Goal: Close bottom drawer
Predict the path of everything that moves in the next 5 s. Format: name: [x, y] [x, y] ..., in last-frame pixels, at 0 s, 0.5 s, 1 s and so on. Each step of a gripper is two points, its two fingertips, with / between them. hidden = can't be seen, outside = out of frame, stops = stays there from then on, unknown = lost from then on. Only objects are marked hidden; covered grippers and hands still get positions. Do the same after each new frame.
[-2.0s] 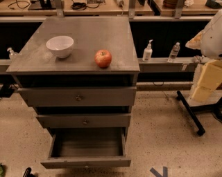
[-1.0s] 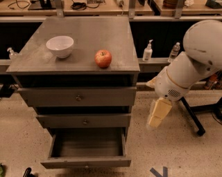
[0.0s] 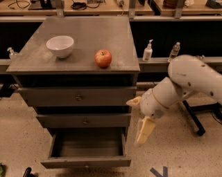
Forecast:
robot gripper with yellow fingers: [127, 103]/[138, 145] [119, 113]/[134, 156] [117, 117]/[133, 160] [118, 129]/[129, 167] [120, 139]/[126, 175] [116, 146]/[123, 176] [116, 148]/[118, 176] [114, 153]/[114, 176] [113, 154]/[114, 176] [107, 159]/[109, 175] [104, 167]/[104, 170]

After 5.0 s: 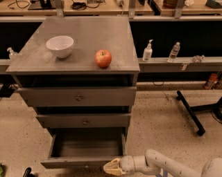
grey bottom drawer: [87, 149] [87, 149] [87, 149] [87, 149] [87, 149] [87, 149] [87, 147] [88, 147] [88, 145] [88, 143] [88, 142]
robot gripper with yellow fingers: [104, 167]/[104, 170] [103, 168]/[103, 170] [102, 171]/[102, 173] [100, 170]/[100, 173] [94, 168]/[95, 170] [93, 167]/[94, 170] [93, 165]/[93, 168] [94, 164]/[94, 166] [96, 160]/[96, 163] [97, 157]/[97, 160] [94, 155]/[95, 158]

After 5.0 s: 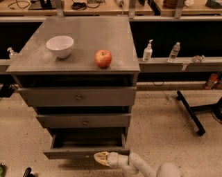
grey bottom drawer: [88, 142] [88, 140] [88, 139] [88, 138] [88, 137] [89, 135] [89, 134] [89, 133] stops
robot gripper with yellow fingers: [94, 155]/[95, 158] [96, 152]/[96, 155] [96, 150]/[97, 153] [97, 149]/[98, 151] [97, 147]/[98, 150] [101, 143]/[101, 146] [101, 142]/[102, 145] [102, 141]/[103, 144] [103, 140]/[103, 142] [104, 139]/[105, 141] [107, 138]/[108, 141]

